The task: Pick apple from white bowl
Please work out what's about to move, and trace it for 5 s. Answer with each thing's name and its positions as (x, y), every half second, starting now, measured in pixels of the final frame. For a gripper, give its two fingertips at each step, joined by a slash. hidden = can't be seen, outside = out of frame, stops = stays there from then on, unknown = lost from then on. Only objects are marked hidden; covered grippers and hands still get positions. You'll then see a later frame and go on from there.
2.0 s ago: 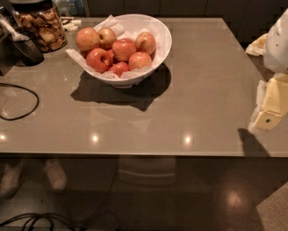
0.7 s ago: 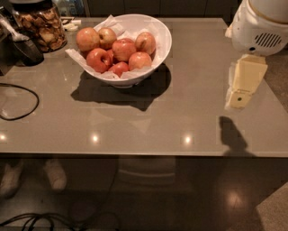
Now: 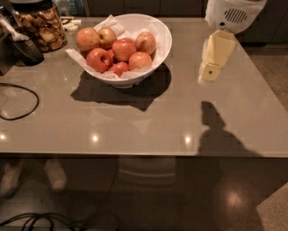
robot gripper: (202, 83)/(205, 60) (192, 75)/(194, 52) (167, 56)/(170, 36) (164, 56)/(168, 36) (153, 55)/(158, 37) (141, 52)/(147, 33) (137, 51)/(144, 33) (134, 51)/(143, 35) (133, 52)/(144, 38) (132, 54)/(144, 40) (133, 55)/(144, 44)

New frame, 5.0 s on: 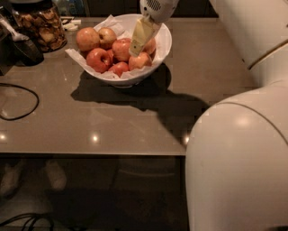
robot gripper: (133, 55)/(144, 44) (133, 58)/(144, 47) (133, 62)/(144, 50) (134, 63)/(145, 52) (135, 65)/(146, 53) (136, 66)/(146, 54) (136, 67)/(147, 55) (135, 68)/(147, 57) (134, 70)/(148, 59) stops

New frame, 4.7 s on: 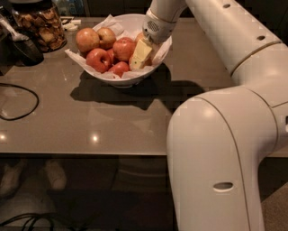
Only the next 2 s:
red apple: (140, 63) (139, 62) (140, 60) (142, 55) (143, 50)
robot gripper: (134, 69)/(147, 59) (132, 69)/(145, 59) (133, 65)/(146, 55) (135, 59)/(148, 50) (136, 54)/(149, 44)

